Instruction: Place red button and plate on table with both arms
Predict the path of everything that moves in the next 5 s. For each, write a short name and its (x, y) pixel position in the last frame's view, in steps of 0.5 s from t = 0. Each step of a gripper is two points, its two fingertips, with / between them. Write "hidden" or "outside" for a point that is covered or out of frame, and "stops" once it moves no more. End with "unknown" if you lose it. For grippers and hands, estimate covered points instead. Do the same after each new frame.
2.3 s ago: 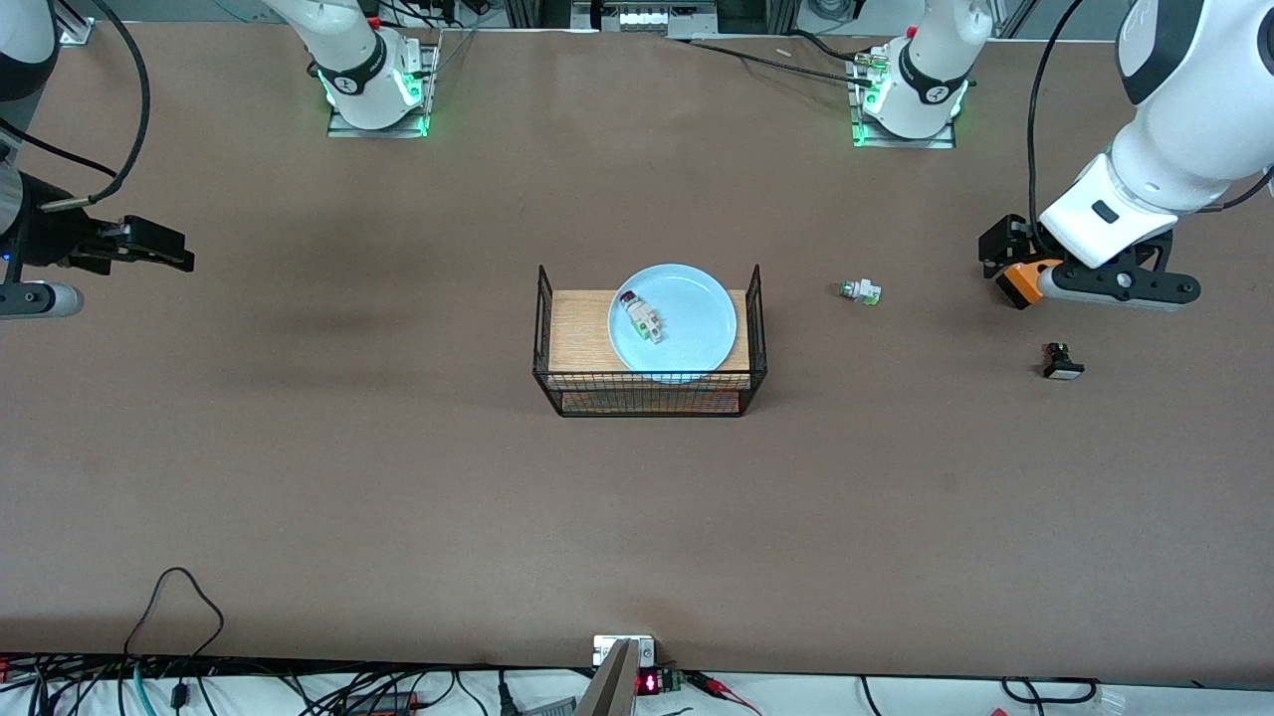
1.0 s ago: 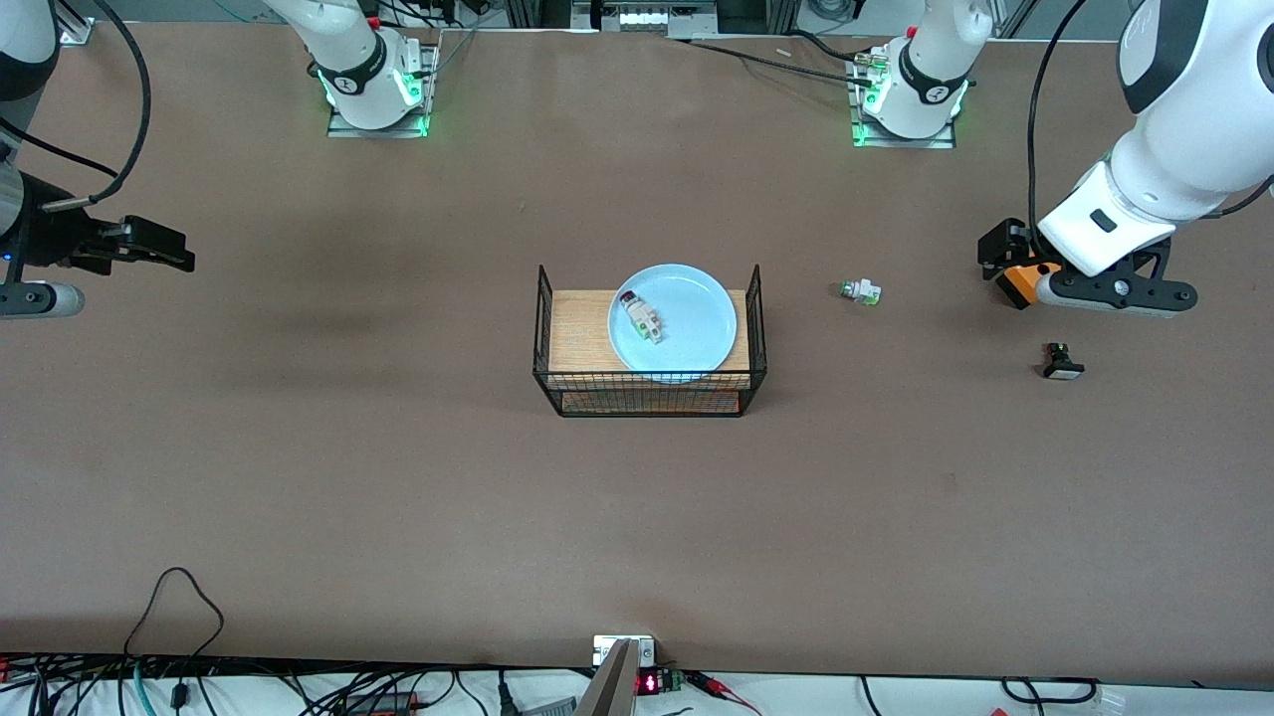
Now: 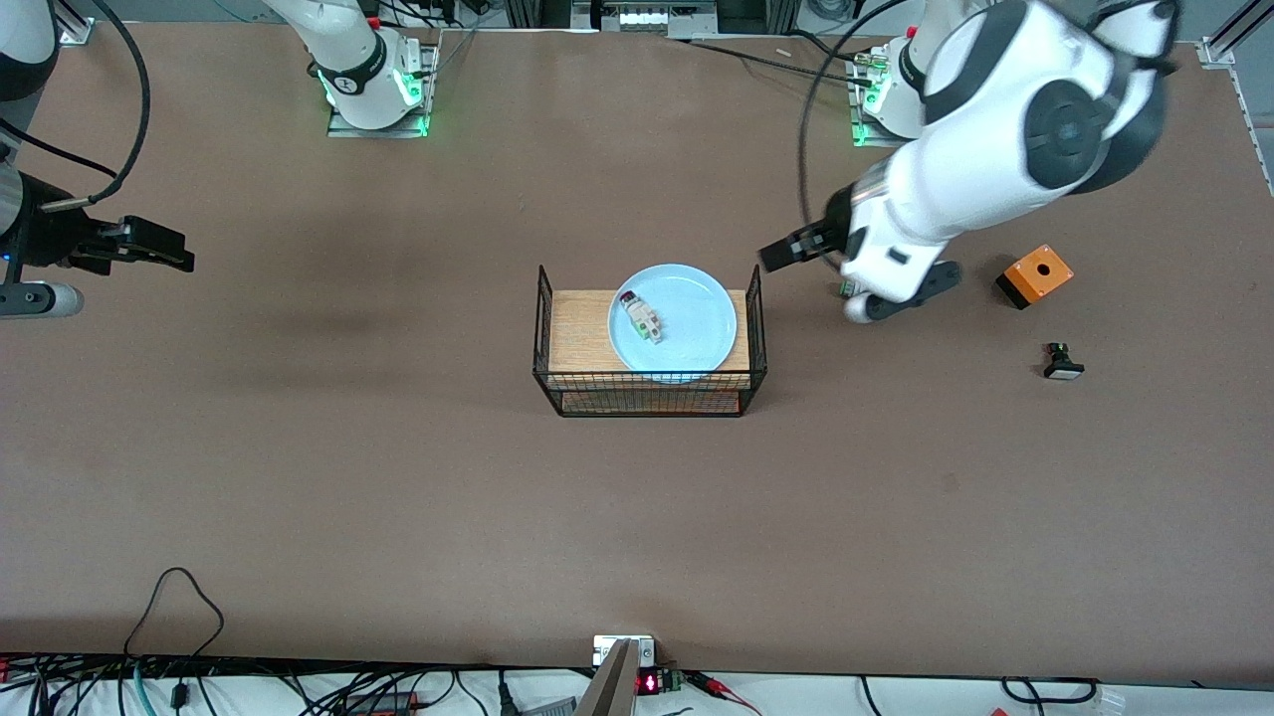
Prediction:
red push button: (641, 316) (641, 316) (641, 316) (641, 316) (642, 310) (685, 288) (825, 309) (924, 343) (942, 366) (940, 372) hidden
robot's left gripper: (769, 261)/(827, 238) (665, 303)/(717, 274) (627, 331)/(673, 299) (627, 326)/(664, 300) (635, 316)/(652, 305) (668, 286)/(687, 275) (838, 321)/(862, 316) (922, 343)/(945, 342) (936, 375)/(957, 376) (932, 371)/(951, 372) (920, 361)/(971, 366)
robot's right gripper: (111, 267)/(188, 264) (111, 267)/(188, 264) (104, 269)/(181, 268) (107, 276)/(184, 278) (185, 257)/(254, 283) (283, 228)/(333, 278) (383, 233)/(416, 292) (491, 231)/(519, 291) (528, 227)/(557, 284) (569, 244)/(593, 300) (598, 287)/(622, 338)

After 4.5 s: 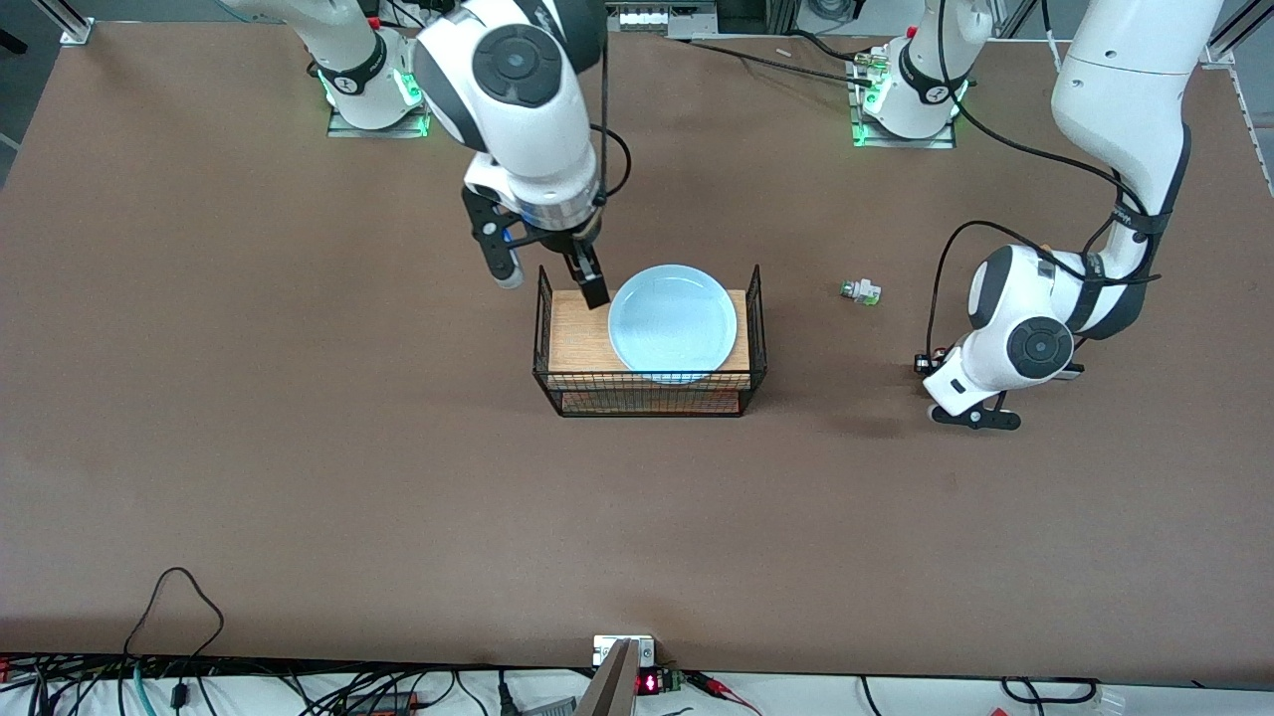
light blue plate: (673, 322) (673, 322) (673, 322) (675, 324) (676, 327) (653, 324) (623, 315) (607, 306) (592, 305) (542, 290) (472, 313)
robot's left gripper: (932, 371)/(951, 372) (920, 361)/(971, 366) (929, 338)/(999, 350) (992, 319)/(1068, 334) (1010, 291)/(1087, 305) stops
robot's right gripper: (569, 244)/(593, 300) (598, 287)/(622, 338) (602, 297)/(626, 346) (608, 301)/(628, 340) (621, 309)/(628, 321) (599, 287)/(604, 296) (590, 264)/(591, 266) (577, 246)/(578, 249) (573, 231)/(573, 234) (503, 224)/(504, 226) (377, 267)/(379, 269)

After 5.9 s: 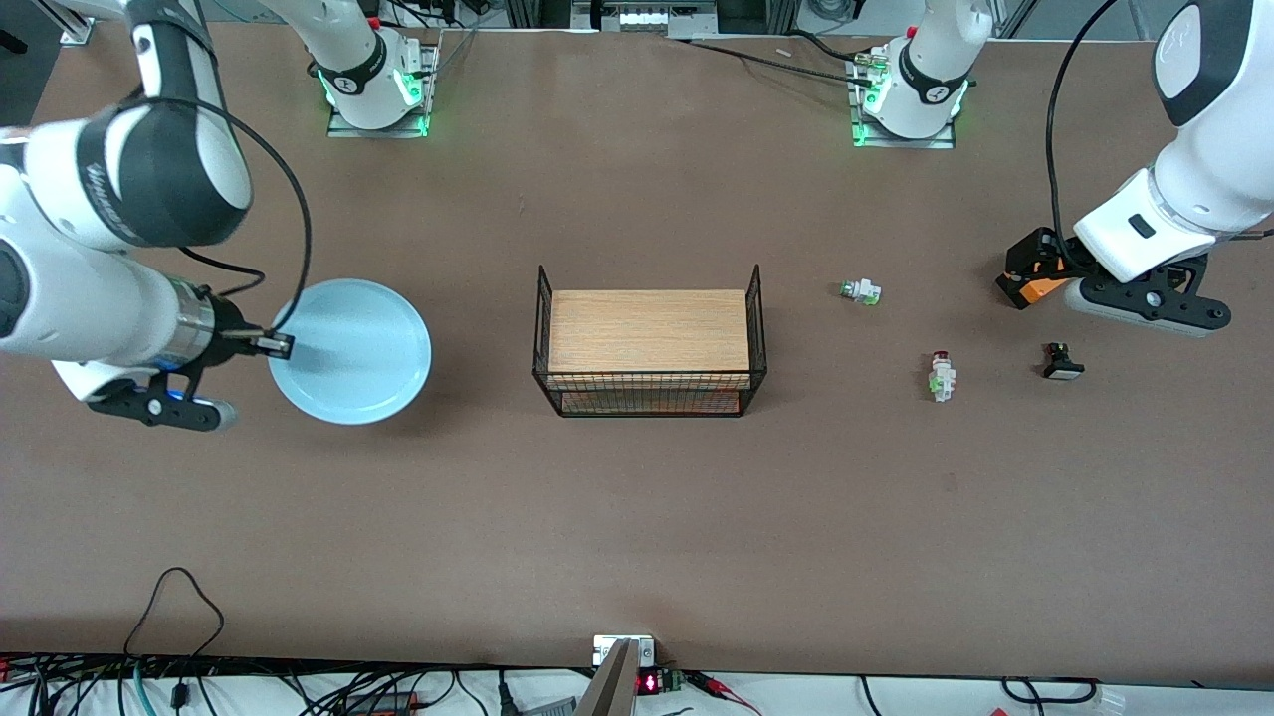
light blue plate: (350, 352) (347, 386) (336, 364) (336, 354) (343, 366) (350, 377) stops
robot's right gripper: (273, 346)/(276, 346) (268, 399)/(270, 399) (285, 362)/(288, 362) (267, 370)/(270, 370) (287, 392)/(289, 392) (291, 397)/(301, 394) (271, 401)/(314, 387) (264, 407)/(318, 388) (199, 386)/(261, 372) (145, 315)/(218, 321) (112, 260)/(194, 267)

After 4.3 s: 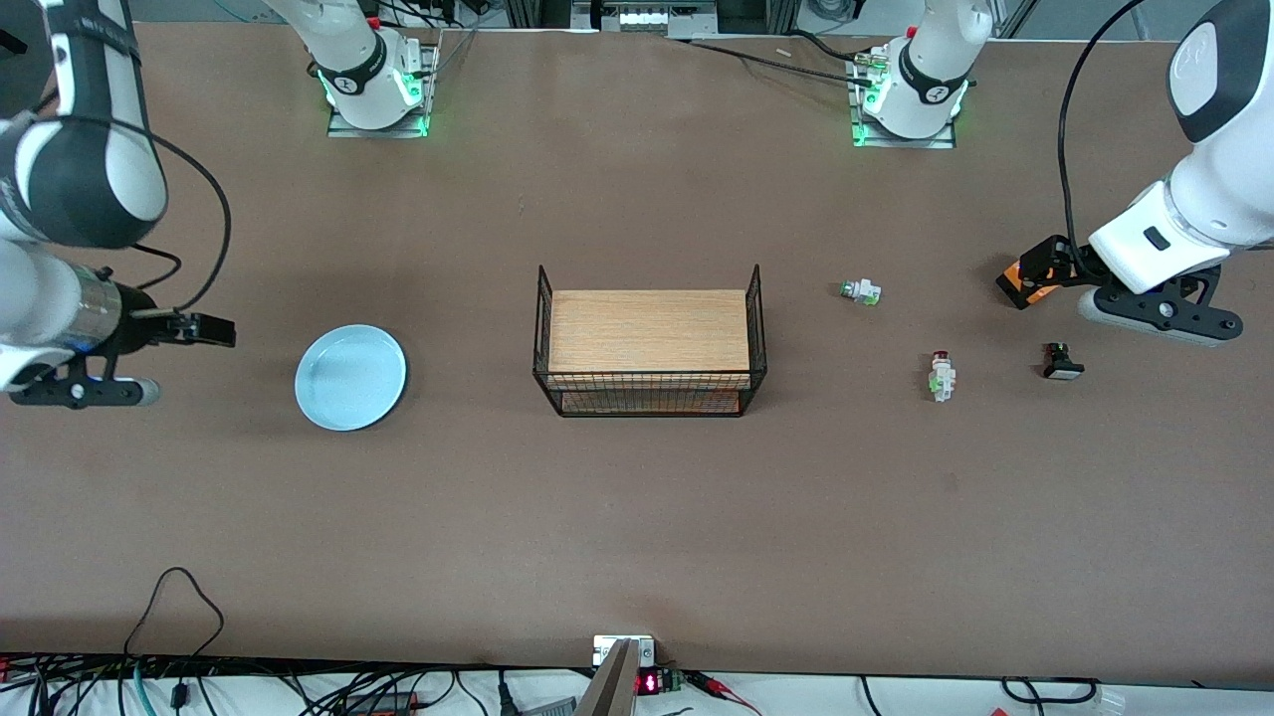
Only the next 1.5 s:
robot's right gripper: (158, 336)/(228, 339) (113, 275)/(194, 283) (146, 251)/(228, 253) (99, 254)/(182, 262)

